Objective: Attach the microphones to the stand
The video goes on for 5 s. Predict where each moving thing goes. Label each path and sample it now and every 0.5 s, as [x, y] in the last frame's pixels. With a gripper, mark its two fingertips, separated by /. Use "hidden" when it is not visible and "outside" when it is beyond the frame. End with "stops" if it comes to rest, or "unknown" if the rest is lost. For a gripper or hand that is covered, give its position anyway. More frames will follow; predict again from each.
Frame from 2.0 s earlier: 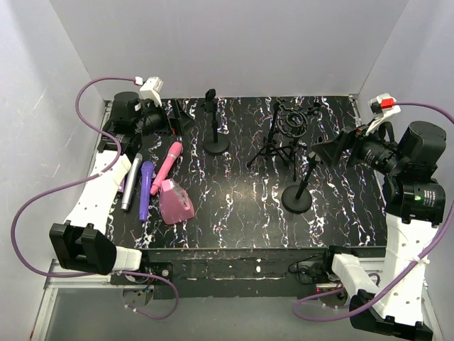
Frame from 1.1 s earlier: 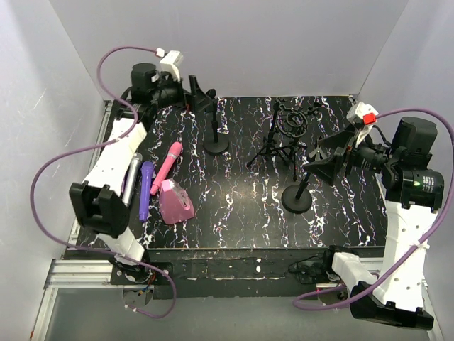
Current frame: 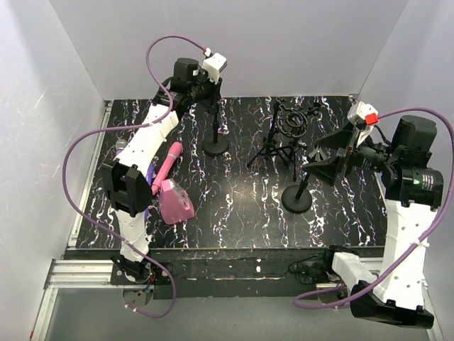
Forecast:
black round-base microphone stand: [215, 126] [218, 147] [236, 174] [238, 185] stops
solid purple microphone: [145, 190] [145, 190] [145, 190] [145, 190] [145, 190] [145, 190] [145, 190] [145, 190] [145, 190] [147, 190] [146, 178]
pink microphone: [166, 168] [166, 168] [166, 168] [166, 168] [166, 168] [166, 168] [166, 168] [166, 168] [170, 169] [180, 172] [185, 173]
left gripper: [213, 112]/[218, 104] [214, 133]/[219, 126] [232, 160]/[239, 152] [236, 171]/[244, 163] [232, 175]/[243, 162] [206, 176]/[217, 162] [175, 177]/[184, 163] [151, 178]/[158, 164] [141, 183]/[155, 177] [140, 184]/[152, 180] [139, 174]/[150, 170]
right gripper: [302, 167]/[316, 141] [302, 168]/[315, 142] [302, 170]/[314, 143] [301, 172]/[313, 145] [301, 175]/[312, 147] [301, 175]/[312, 147] [301, 174]/[312, 147] [301, 175]/[310, 148] [300, 177]/[309, 150] stops

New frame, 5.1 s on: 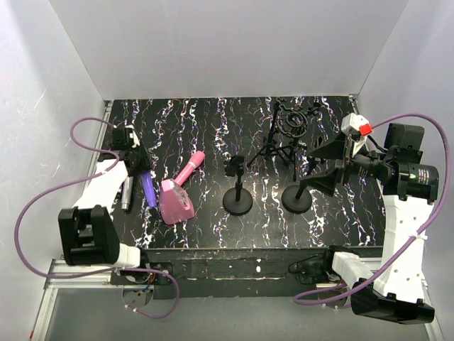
solid purple microphone: [145, 176] [149, 117] [180, 96] [225, 101] [251, 104] [258, 104] [255, 115] [251, 132] [250, 139] [250, 143] [248, 145]
left gripper: [139, 173]/[150, 168] [151, 118]/[160, 110] [184, 99]/[192, 90] [231, 105]/[238, 96] [257, 109]/[264, 99] [264, 109]/[271, 99] [248, 152]/[261, 130] [213, 212]/[230, 195] [229, 188]/[224, 161] [233, 180]/[224, 155] [235, 179]/[227, 156]
right gripper: [299, 180]/[307, 153] [287, 184]/[289, 153] [278, 180]/[276, 151] [273, 167]/[271, 144] [265, 154]/[268, 137] [258, 145]/[268, 133] [260, 155]/[270, 142] [261, 160]/[271, 146] stops

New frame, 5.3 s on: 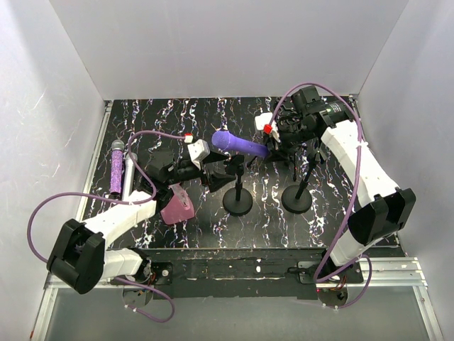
black round-base microphone stand: [238, 187] [237, 186] [237, 186] [237, 186] [237, 186] [237, 186] [237, 186] [237, 186] [231, 173] [223, 145] [224, 113]
solid purple microphone: [248, 146] [247, 149] [247, 153] [245, 158] [245, 157] [245, 157] [245, 157] [245, 158] [240, 146] [232, 120] [232, 97]
left gripper: [236, 178]/[230, 157] [236, 175]/[236, 162] [236, 175]/[238, 165] [235, 176]/[234, 164] [233, 179]/[221, 154] [228, 181]/[214, 155] [215, 182]/[199, 157] [205, 188]/[187, 164] [199, 190]/[179, 166] [197, 188]/[175, 166] [197, 188]/[175, 166]
right gripper: [265, 160]/[269, 147] [266, 160]/[269, 148] [267, 164]/[269, 152] [266, 169]/[267, 156] [264, 170]/[265, 154] [257, 167]/[258, 146] [245, 165]/[241, 140] [235, 170]/[234, 148] [227, 158]/[228, 140] [222, 129]/[223, 116] [220, 103]/[222, 91]

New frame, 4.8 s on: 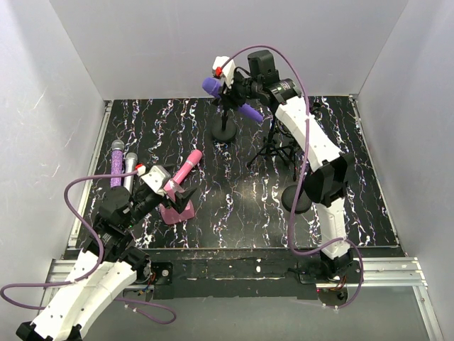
black round-base microphone stand: [223, 116] [225, 111] [225, 107] [223, 106] stops
solid purple microphone: [232, 99] [231, 95] [235, 73] [228, 80] stops
left gripper: [197, 188]/[175, 166] [197, 188]/[175, 166] [197, 188]/[175, 166] [196, 187]/[173, 165] [194, 184]/[170, 165] [189, 184]/[172, 165] [183, 187]/[177, 166] [177, 189]/[181, 167] [174, 180]/[178, 158] [174, 163]/[171, 143] [157, 159]/[159, 144]
right gripper: [221, 106]/[222, 94] [220, 100]/[221, 88] [222, 94]/[217, 82] [229, 102]/[223, 81] [252, 156]/[248, 128] [267, 194]/[261, 165] [271, 208]/[266, 180] [276, 222]/[271, 196] [277, 227]/[273, 202] stops

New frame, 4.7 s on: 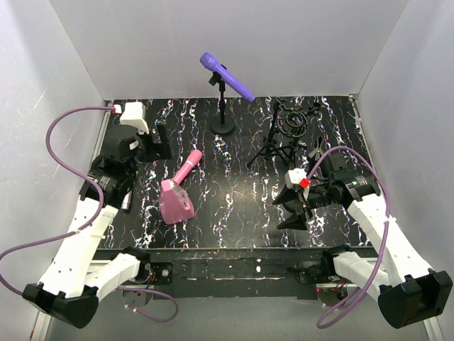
silver microphone: [128, 180] [128, 180] [128, 180] [129, 180] [137, 179] [140, 176] [138, 157] [137, 137] [155, 124] [172, 131] [191, 142]
left gripper: [170, 157]/[165, 136] [149, 160]/[155, 150] [136, 167]/[150, 162] [130, 174]/[146, 170] [130, 178]/[145, 173] [133, 176]/[145, 173] [134, 162]/[144, 157] [136, 147]/[144, 138] [157, 132]/[165, 120] [176, 139]/[183, 130] [196, 150]/[203, 142]
right gripper: [277, 227]/[272, 203] [277, 227]/[272, 203] [277, 227]/[272, 203] [277, 227]/[272, 203] [277, 227]/[272, 203] [277, 227]/[272, 203] [278, 222]/[273, 197] [281, 217]/[276, 190] [293, 205]/[291, 171] [295, 193]/[296, 162] [297, 183]/[302, 154]

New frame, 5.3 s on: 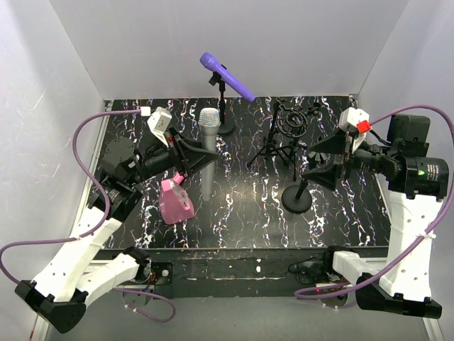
silver microphone: [208, 153] [212, 155] [213, 160] [214, 161] [214, 161] [213, 162] [213, 163] [220, 157] [233, 145] [257, 148] [270, 150]
left gripper: [214, 161]/[219, 154] [217, 163]/[223, 157] [218, 167]/[224, 162] [218, 168]/[223, 163] [218, 168]/[223, 163] [218, 169]/[223, 164] [218, 169]/[223, 165] [225, 163]/[230, 159] [237, 153]/[243, 148] [262, 157]/[267, 152] [272, 159]/[278, 153]
right gripper: [301, 175]/[309, 149] [301, 172]/[311, 146] [303, 165]/[316, 142] [306, 159]/[320, 137] [307, 155]/[324, 133] [314, 144]/[331, 126] [321, 133]/[339, 118] [312, 127]/[326, 110] [291, 131]/[303, 114] [274, 133]/[281, 117] [265, 136]/[274, 119]

